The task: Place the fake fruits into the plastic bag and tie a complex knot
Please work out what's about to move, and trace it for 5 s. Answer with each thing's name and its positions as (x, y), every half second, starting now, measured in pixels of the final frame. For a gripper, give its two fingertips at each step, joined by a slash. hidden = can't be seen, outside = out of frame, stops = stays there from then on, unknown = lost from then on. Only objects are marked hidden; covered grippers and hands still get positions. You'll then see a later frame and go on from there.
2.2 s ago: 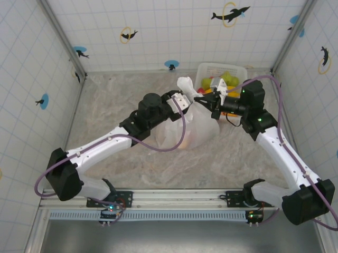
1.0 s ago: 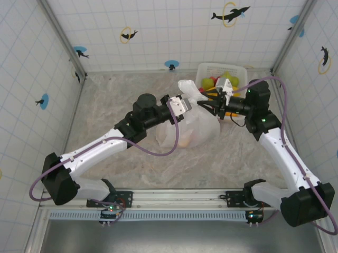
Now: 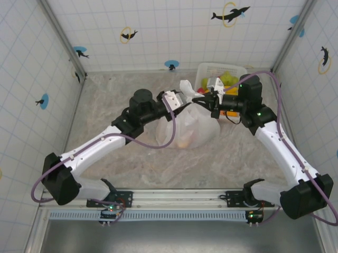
robot's left gripper: (186, 94)/(190, 103) (189, 93)/(194, 107) (191, 95)/(194, 103) (193, 100)/(196, 109) (194, 98)/(196, 108) (195, 102)/(196, 107) (195, 105)/(195, 105) (194, 103)/(194, 103) (194, 103)/(194, 103) (182, 98)/(185, 106) (165, 71)/(172, 81)
robot's right gripper: (193, 100)/(193, 99) (192, 101)/(192, 100) (192, 100)/(192, 100) (193, 100)/(193, 99) (193, 101)/(193, 101) (192, 103)/(192, 102) (192, 106)/(193, 98) (194, 96)/(200, 80) (190, 101)/(192, 95) (192, 99)/(192, 99) (192, 101)/(192, 100)

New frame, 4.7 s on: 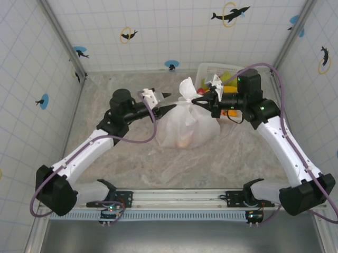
robot's left gripper: (172, 95)/(176, 105) (169, 70)/(175, 80) (189, 84)/(191, 97) (192, 89)/(193, 105) (192, 93)/(194, 109) (192, 96)/(194, 109) (193, 103)/(194, 104) (193, 104)/(193, 104) (191, 107)/(191, 107) (190, 107)/(190, 107) (188, 103)/(188, 109)
robot's right gripper: (193, 101)/(193, 101) (191, 101)/(191, 101) (190, 103)/(190, 103) (191, 104)/(191, 104) (192, 102)/(192, 102) (192, 99)/(192, 99) (192, 99)/(193, 98) (198, 115)/(205, 99) (197, 110)/(204, 88) (191, 111)/(193, 99) (190, 107)/(190, 107)

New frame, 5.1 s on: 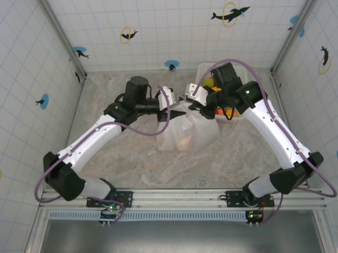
robot's left gripper: (183, 101)/(185, 113) (181, 105)/(181, 106) (181, 111)/(181, 111) (183, 110)/(183, 110) (182, 109)/(183, 109) (185, 108)/(186, 108) (185, 109)/(189, 113) (160, 101)/(167, 105) (182, 119)/(186, 122) (185, 126)/(189, 128) (177, 123)/(183, 127)
robot's right gripper: (190, 109)/(190, 108) (190, 109)/(190, 109) (191, 108)/(191, 107) (190, 109)/(190, 108) (184, 106)/(185, 105) (183, 102)/(183, 102) (184, 105)/(184, 105) (182, 107)/(182, 107) (183, 108)/(183, 108) (188, 108)/(189, 108) (187, 109)/(187, 108)

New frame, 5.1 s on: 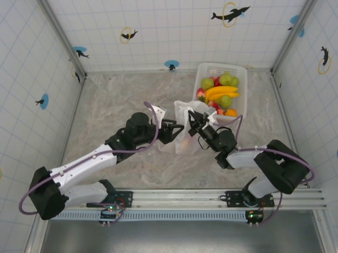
robot's left gripper: (176, 122)/(183, 127) (162, 99)/(167, 103) (172, 104)/(175, 111) (176, 107)/(178, 114) (179, 107)/(181, 114) (181, 109)/(182, 112) stops
robot's right gripper: (187, 109)/(187, 108) (187, 109)/(187, 109) (186, 110)/(186, 109) (186, 110)/(186, 109) (186, 110)/(186, 110) (185, 110)/(185, 110) (185, 111)/(189, 108) (200, 113)/(213, 106) (195, 124)/(204, 122) (190, 123)/(197, 122) (187, 118)/(193, 116)

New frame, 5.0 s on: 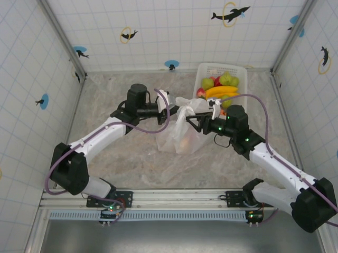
robot's left gripper: (182, 110)/(182, 110) (182, 108)/(182, 109) (173, 106)/(173, 107) (162, 109)/(162, 109) (152, 114)/(152, 114) (150, 117)/(150, 117) (150, 114)/(150, 114) (149, 109)/(149, 109) (136, 99)/(149, 104) (92, 99)/(115, 96) (88, 114)/(108, 107)
robot's right gripper: (187, 118)/(193, 116) (192, 119)/(193, 119) (205, 122)/(205, 122) (219, 125)/(219, 125) (223, 126)/(223, 126) (223, 127)/(223, 127) (222, 125)/(222, 125) (223, 121)/(223, 121) (222, 117)/(238, 116) (256, 103)/(276, 112) (257, 113)/(276, 122)

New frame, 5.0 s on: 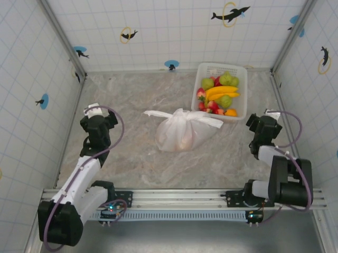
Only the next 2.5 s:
robot's left gripper: (88, 115)/(108, 109) (93, 121)/(112, 115) (101, 118)/(120, 116) (99, 115)/(118, 113) stops
robot's right gripper: (256, 114)/(274, 122) (242, 115)/(262, 118) (246, 114)/(266, 117) (246, 111)/(265, 115) (242, 108)/(261, 112) (242, 108)/(261, 112)

